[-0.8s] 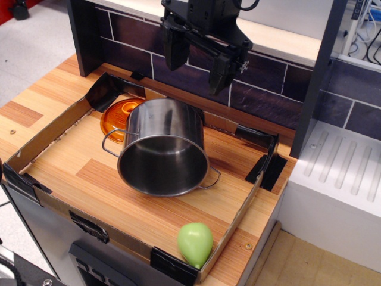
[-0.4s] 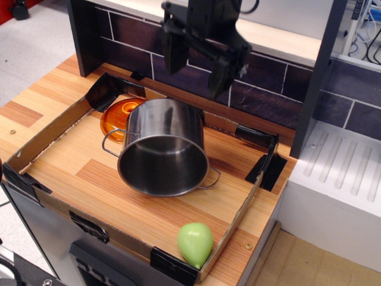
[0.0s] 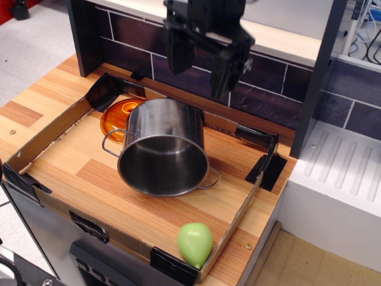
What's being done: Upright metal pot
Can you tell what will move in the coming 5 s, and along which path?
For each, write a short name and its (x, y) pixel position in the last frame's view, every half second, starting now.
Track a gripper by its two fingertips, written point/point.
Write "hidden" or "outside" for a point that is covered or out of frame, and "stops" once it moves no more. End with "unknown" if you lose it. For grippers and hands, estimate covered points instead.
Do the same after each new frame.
stainless steel pot: (163, 148) (163, 148) (163, 148) (163, 148) (163, 148) (165, 148) (176, 147) (167, 153) (163, 152) (158, 157) (157, 159)
black robot gripper: (177, 74)/(218, 98) (148, 77)/(176, 115) (137, 124)/(149, 162) (151, 126)/(154, 163) (156, 126)/(158, 156) (157, 126)/(159, 144) (146, 121)/(152, 132) (126, 126)/(134, 134) (119, 127)/(129, 135) (111, 133)/(127, 146) (99, 117)/(136, 140)

